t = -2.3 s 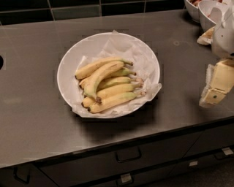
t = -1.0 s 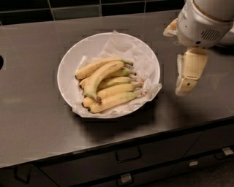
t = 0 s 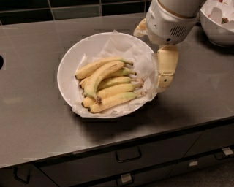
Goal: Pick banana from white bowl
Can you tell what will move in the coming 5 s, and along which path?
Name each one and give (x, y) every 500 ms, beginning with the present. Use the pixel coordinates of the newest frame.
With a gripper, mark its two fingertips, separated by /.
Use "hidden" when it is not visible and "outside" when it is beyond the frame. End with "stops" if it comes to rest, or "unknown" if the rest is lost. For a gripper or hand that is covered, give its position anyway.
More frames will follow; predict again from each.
robot gripper: (135, 35)/(158, 91) (119, 39)/(151, 90) (103, 43)/(144, 89) (88, 45)/(134, 87) (71, 48)/(123, 84) (61, 51)/(119, 87) (59, 55)/(122, 89) (68, 65)/(116, 91) (71, 64)/(118, 92) (70, 65)/(115, 93) (67, 66)/(106, 88)

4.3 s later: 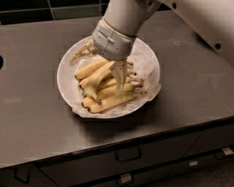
robot gripper: (71, 65)/(118, 94) (68, 66)/(109, 90) (67, 68)/(104, 89) (70, 72)/(104, 90) (74, 77)/(105, 94) (77, 80)/(104, 95) (79, 83)/(101, 94) (79, 83)/(99, 93) (78, 83)/(97, 92) (79, 86)/(98, 94) (79, 88)/(98, 95)

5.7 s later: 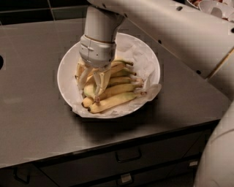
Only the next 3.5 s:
curved yellow banana: (101, 77) (104, 78) (107, 79) (112, 74) (123, 74) (139, 70) (143, 59) (141, 48)
large white bowl: (109, 75) (109, 75) (109, 75) (109, 75) (109, 76) (111, 77) (113, 77) (113, 77)
robot gripper: (80, 89)/(97, 95) (82, 85)/(97, 92) (83, 80)/(97, 89) (85, 72)/(102, 82) (100, 68)/(121, 81) (122, 60)/(145, 80) (127, 46)/(151, 69) (123, 35)/(151, 58)

